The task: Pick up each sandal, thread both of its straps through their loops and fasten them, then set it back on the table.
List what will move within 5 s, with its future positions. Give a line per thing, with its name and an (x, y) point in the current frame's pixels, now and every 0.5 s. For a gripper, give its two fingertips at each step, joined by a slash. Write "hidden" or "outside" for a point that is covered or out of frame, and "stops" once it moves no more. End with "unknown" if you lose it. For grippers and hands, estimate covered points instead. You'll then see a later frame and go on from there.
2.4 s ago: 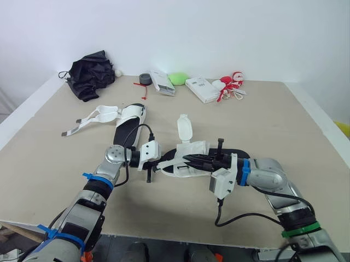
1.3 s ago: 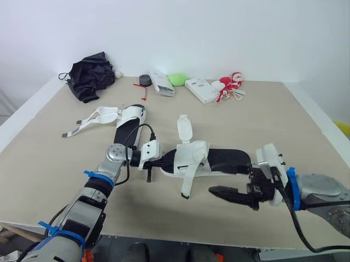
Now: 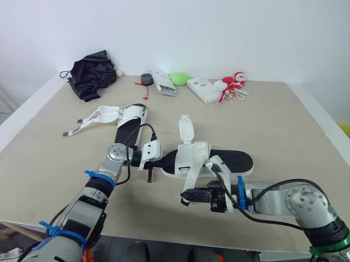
right gripper: (180, 195)/(182, 197) (187, 179)/(188, 181) (193, 164)/(195, 165) (198, 156)/(199, 157) (197, 158)/(198, 159) (195, 157)/(196, 159) (194, 153)/(195, 154) (194, 153)/(196, 154) (193, 158)/(195, 159) (196, 168)/(197, 167) (200, 168)/(201, 167)

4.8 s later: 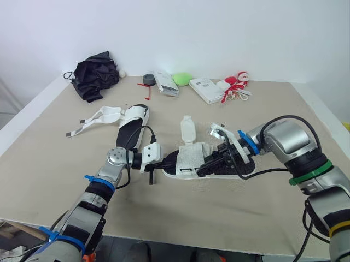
right gripper: (197, 173)/(198, 172) (205, 159)/(207, 160) (214, 175)/(215, 171) (201, 177)/(202, 177) (194, 173)/(196, 174) (195, 169)/(196, 171) (193, 155)/(195, 157) (191, 141)/(193, 143) (189, 128)/(191, 130) (188, 127)/(190, 129) (195, 128)/(197, 130)

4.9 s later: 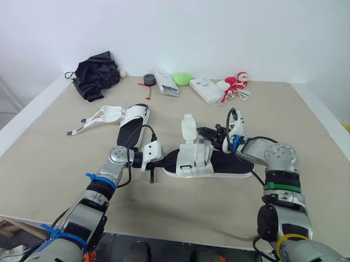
right gripper: (196, 129)/(198, 132) (191, 122)/(193, 124) (186, 115)/(188, 117) (185, 114)/(186, 115) (184, 114)/(185, 115) (179, 117)/(181, 118) (167, 131)/(169, 132) (171, 131)/(173, 132) (179, 146)/(180, 143) (187, 176)/(188, 158) (186, 139)/(191, 122)

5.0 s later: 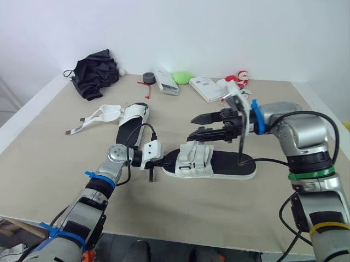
right gripper: (186, 139)/(191, 122) (183, 139)/(191, 132) (184, 144)/(187, 139) (184, 139)/(186, 137) (188, 170)/(187, 166) (197, 206)/(195, 194) (187, 205)/(187, 198) (181, 188)/(182, 187) (184, 166)/(186, 167) (188, 145)/(190, 146) (182, 158)/(183, 159)

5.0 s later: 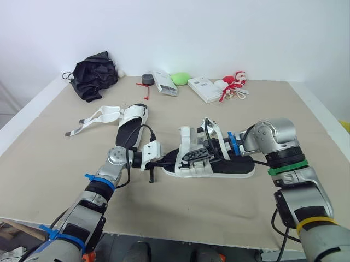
right gripper: (182, 158)/(183, 159) (178, 156)/(180, 157) (179, 157)/(180, 158) (179, 161)/(180, 162) (178, 166)/(180, 167) (178, 171)/(179, 171) (176, 161)/(178, 162) (174, 152)/(176, 153) (174, 146)/(176, 147) (176, 152)/(178, 153) (180, 160)/(182, 160)

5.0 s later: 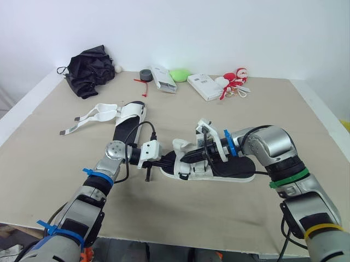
right gripper: (180, 160)/(182, 160) (180, 157)/(182, 157) (180, 160)/(182, 160) (177, 168)/(179, 168) (185, 182)/(189, 170) (184, 189)/(192, 173) (175, 190)/(188, 179) (177, 181)/(179, 180) (168, 151)/(170, 152) (173, 138)/(174, 139) (179, 147)/(188, 139)

